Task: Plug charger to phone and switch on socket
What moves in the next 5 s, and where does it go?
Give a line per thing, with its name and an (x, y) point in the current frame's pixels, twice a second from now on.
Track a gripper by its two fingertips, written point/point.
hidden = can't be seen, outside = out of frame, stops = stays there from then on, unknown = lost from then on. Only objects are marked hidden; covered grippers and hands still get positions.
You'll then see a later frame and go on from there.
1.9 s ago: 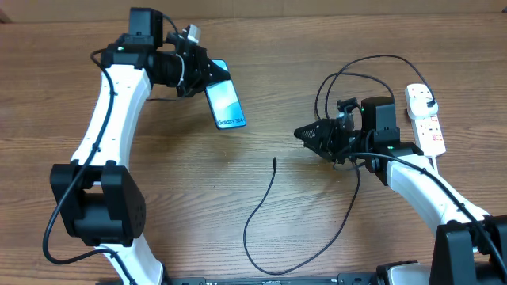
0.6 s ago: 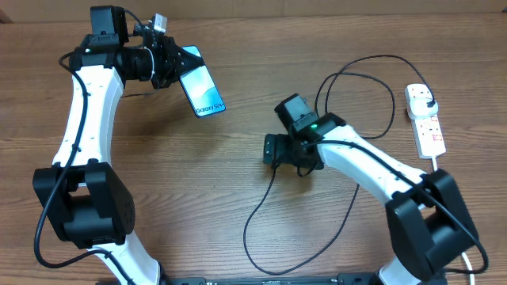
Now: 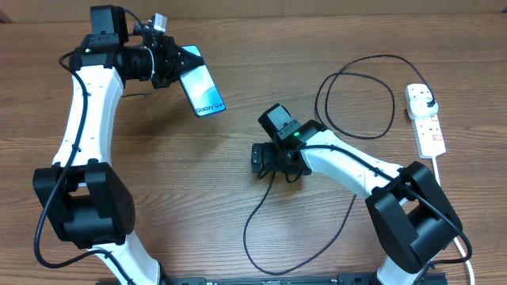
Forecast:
Galaxy smartphone: (200, 82) (199, 80) (199, 78) (199, 78) (199, 78) (199, 78) (199, 78) (199, 77) (199, 65) (200, 36) (200, 20)
black charging cable: (334, 154) (334, 154) (334, 154) (334, 154) (334, 154) (334, 154) (334, 154) (334, 154) (333, 149) (328, 138) (324, 129)
robot's left gripper: (200, 62)/(201, 61) (200, 59)/(200, 59) (200, 58)/(200, 58) (200, 58)/(200, 58) (200, 58)/(200, 58) (200, 58)/(200, 58) (200, 58)/(200, 58) (200, 58)/(200, 58) (200, 46)/(200, 45) (200, 8)/(200, 8) outside
robot's right gripper: (257, 165)/(291, 167) (261, 164)/(296, 169) (257, 165)/(293, 170) (259, 167)/(294, 171) (264, 168)/(289, 171) (273, 169)/(280, 170) (275, 168)/(277, 169) (275, 168)/(275, 168) (270, 152)/(270, 152) (242, 109)/(242, 109) (242, 81)/(242, 81)

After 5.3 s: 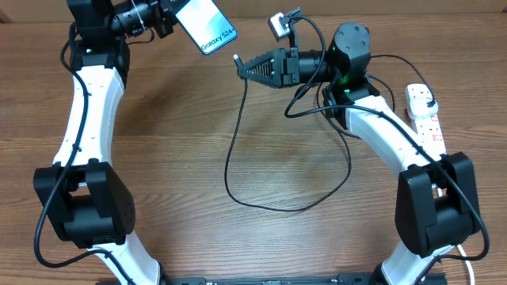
Galaxy smartphone: (199, 16) (209, 18) (211, 21) (211, 21) (212, 23) (212, 27) (212, 28) (212, 28) (213, 28) (216, 29) (219, 30)
robot's left gripper: outside outside outside outside outside outside outside outside outside (217, 5)/(217, 5) (219, 3)/(219, 3)
robot's right gripper: (241, 70)/(241, 70) (241, 68)/(241, 68) (241, 67)/(241, 67) (236, 71)/(236, 71) (235, 74)/(235, 74) (235, 78)/(235, 78) (235, 79)/(235, 79) (235, 79)/(235, 79) (238, 75)/(238, 75) stops

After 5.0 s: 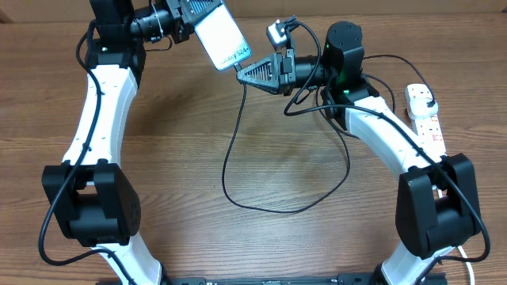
Galaxy smartphone: (219, 30) (219, 28) (224, 32) (211, 36) (190, 37) (209, 59) (253, 103) (253, 112) (253, 122) (253, 131) (253, 138)
black charging cable: (322, 126) (322, 126) (322, 127) (319, 127) (315, 127) (317, 134) (322, 145) (322, 148) (323, 151) (323, 154) (323, 156)
robot's left gripper: (219, 3)/(219, 3) (220, 2)/(220, 2) (227, 6)/(227, 5) (200, 5)/(200, 5) (188, 8)/(188, 7) (206, 47)/(206, 47) (258, 87)/(258, 87) (260, 107)/(260, 107) (251, 110)/(251, 110) (255, 118)/(255, 118) (255, 124)/(256, 123)
robot's right gripper: (240, 76)/(240, 76) (240, 73)/(241, 73) (241, 64)/(241, 68) (242, 51)/(246, 66) (268, 83)/(285, 109) (316, 119)/(343, 143) (316, 118)/(344, 139) (315, 117)/(342, 139) (312, 114)/(338, 136) stops

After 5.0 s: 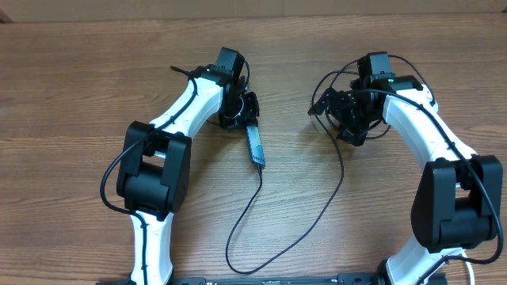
Galaxy smartphone: (253, 137) (252, 147) (253, 146) (253, 146) (257, 146) (262, 145) stops
robot's left gripper: (255, 123)/(256, 123) (253, 132)/(254, 132) (249, 133)/(257, 130) (249, 133)/(257, 130) (248, 134)/(259, 129) (243, 134)/(268, 125) (200, 116)/(235, 110) (147, 102)/(196, 97) stops
robot's right gripper: (312, 113)/(338, 135) (312, 113)/(338, 135) (312, 113)/(338, 135) (312, 113)/(338, 135) (312, 113)/(338, 135) (312, 114)/(338, 135) (312, 114)/(338, 136) (312, 114)/(339, 136) (377, 77)/(408, 103) (453, 69)/(480, 101) (424, 82)/(454, 106)

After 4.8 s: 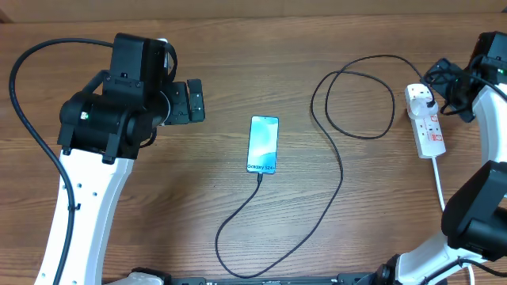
robot's right gripper: (428, 79)/(458, 104) (414, 93)/(442, 117) (413, 90)/(442, 112) (407, 97)/(435, 118) (407, 94)/(435, 114) (406, 96)/(436, 115) (405, 98)/(434, 117) (404, 99)/(433, 118) (399, 100)/(426, 119) (398, 107)/(426, 129) (432, 100)/(462, 131)

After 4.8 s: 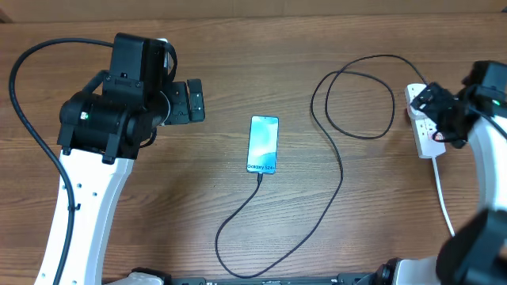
robot's left gripper: (147, 102)/(196, 97) (147, 102)/(196, 97) (147, 102)/(196, 97) (147, 102)/(196, 97) (139, 100)/(189, 99) (137, 98)/(186, 94) (113, 127)/(163, 130) (116, 153)/(161, 153) (139, 164)/(181, 168) (125, 171)/(165, 164) (125, 171)/(165, 164)
robot's right gripper: (417, 101)/(447, 128) (446, 102)/(478, 136) stops

